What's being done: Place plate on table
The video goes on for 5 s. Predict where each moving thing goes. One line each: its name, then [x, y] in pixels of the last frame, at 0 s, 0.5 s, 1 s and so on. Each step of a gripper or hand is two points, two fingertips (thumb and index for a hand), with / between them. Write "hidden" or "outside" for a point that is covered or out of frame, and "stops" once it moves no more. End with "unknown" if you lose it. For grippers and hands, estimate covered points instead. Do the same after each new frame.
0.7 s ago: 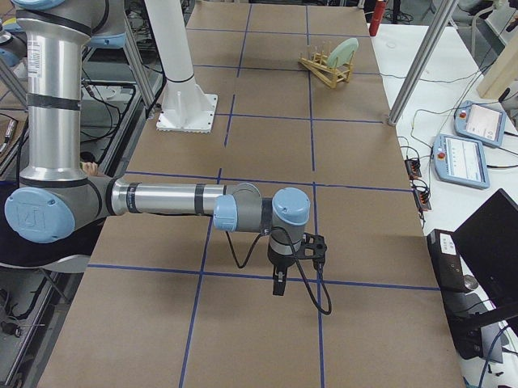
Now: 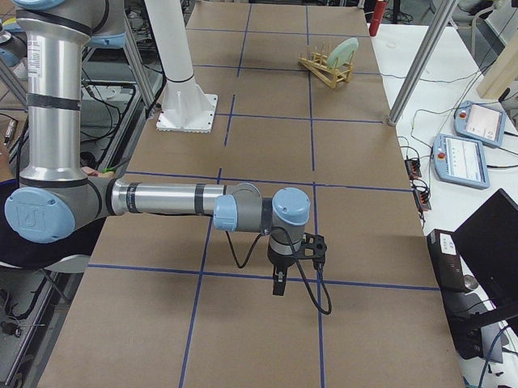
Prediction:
pale green plate: [342, 53] [342, 53] [342, 53] [342, 53] [342, 53] [342, 53] [345, 39] [348, 26] [347, 17] [336, 17] [325, 17]
right gripper: outside outside outside outside [340, 36]/[350, 32] [347, 41]/[355, 39] [351, 28]/[357, 25] [355, 14]/[359, 12] [354, 5]/[357, 3] [343, 6]/[345, 4] [331, 8]/[334, 5]
human hand: [100, 173]/[106, 175] [100, 174]/[108, 177] [100, 174]/[109, 177] [100, 174]/[109, 176] [100, 173]/[108, 176] [100, 172]/[108, 176] [103, 162]/[108, 166] [107, 151]/[108, 156] [109, 145]/[108, 151] [108, 151]/[111, 157] [108, 156]/[113, 163]

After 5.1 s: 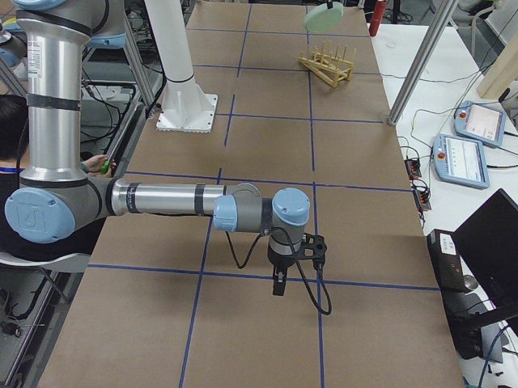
pale green plate: [323, 17] [301, 46] [286, 65] [279, 74] [276, 81] [274, 86] stops
right gripper: [329, 8]/[332, 6] [301, 47]/[301, 44] [280, 73]/[281, 70] [277, 73]/[279, 68] [285, 59]/[290, 50] [294, 46]/[299, 33] outside outside outside outside outside
human hand: [108, 157]/[113, 164] [102, 169]/[107, 173] [99, 173]/[104, 176] stops

